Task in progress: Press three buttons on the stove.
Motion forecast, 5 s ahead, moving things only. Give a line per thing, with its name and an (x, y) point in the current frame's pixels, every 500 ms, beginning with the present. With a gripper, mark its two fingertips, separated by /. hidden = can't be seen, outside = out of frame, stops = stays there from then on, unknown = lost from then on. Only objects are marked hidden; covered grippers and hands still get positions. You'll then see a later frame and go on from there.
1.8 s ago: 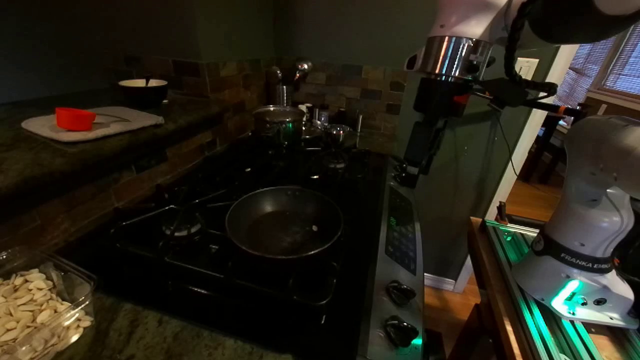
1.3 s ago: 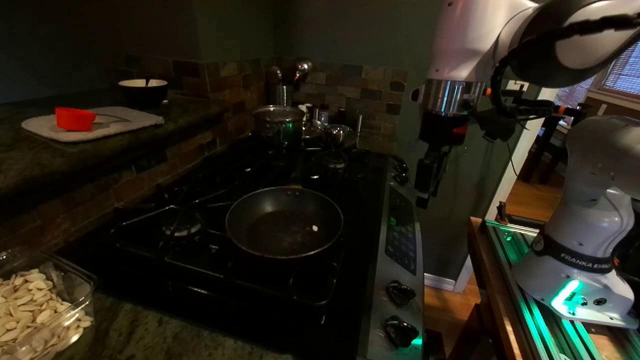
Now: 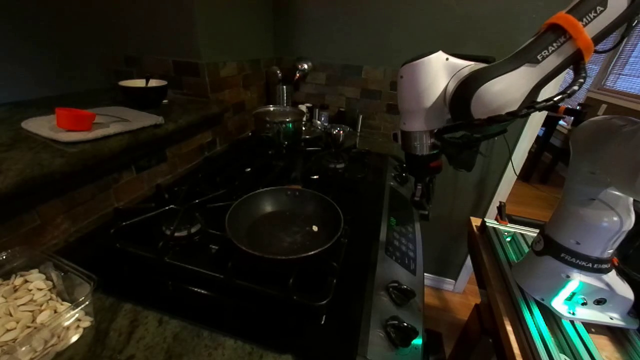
gripper: (425, 219)/(425, 219) (426, 221)/(426, 221) (426, 228)/(426, 228) (419, 233)/(418, 233) (416, 236)/(416, 237) (416, 236)/(416, 237) (415, 237)/(415, 237) (418, 237)/(418, 237) (434, 224)/(434, 224) (431, 203)/(431, 203) (427, 195)/(427, 196)

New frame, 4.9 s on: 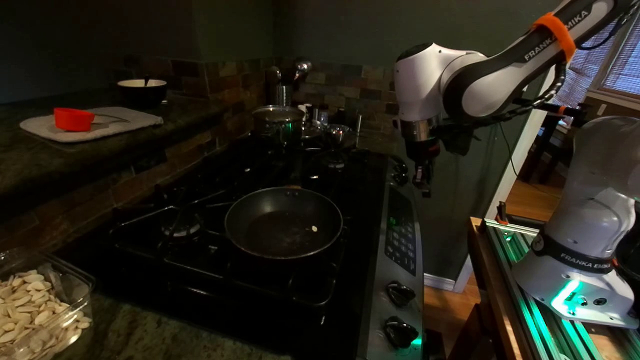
gripper: (427, 196)/(427, 196) (418, 195)/(418, 195) (401, 194)/(400, 194) (399, 196)/(399, 196) (397, 197)/(397, 197) (396, 199)/(396, 199) (396, 199)/(396, 199) (396, 199)/(396, 199) (413, 196)/(413, 196) (419, 193)/(419, 194) (419, 201)/(419, 201)

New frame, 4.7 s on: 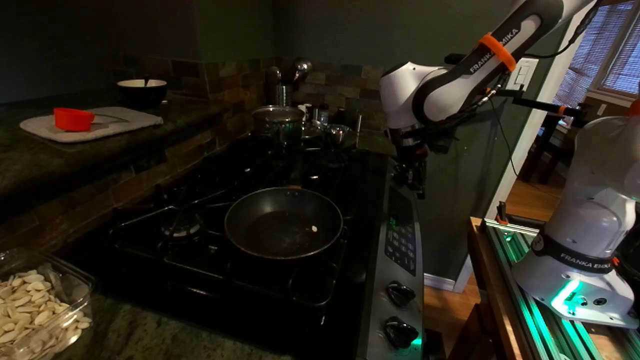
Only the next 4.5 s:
gripper: (422, 197)/(422, 197) (415, 204)/(415, 204) (414, 209)/(414, 209) (413, 209)/(413, 209) (412, 207)/(412, 207) (409, 191)/(409, 191) (397, 173)/(399, 180) (397, 151)/(400, 160) (405, 147)/(409, 155) (405, 147)/(410, 155)

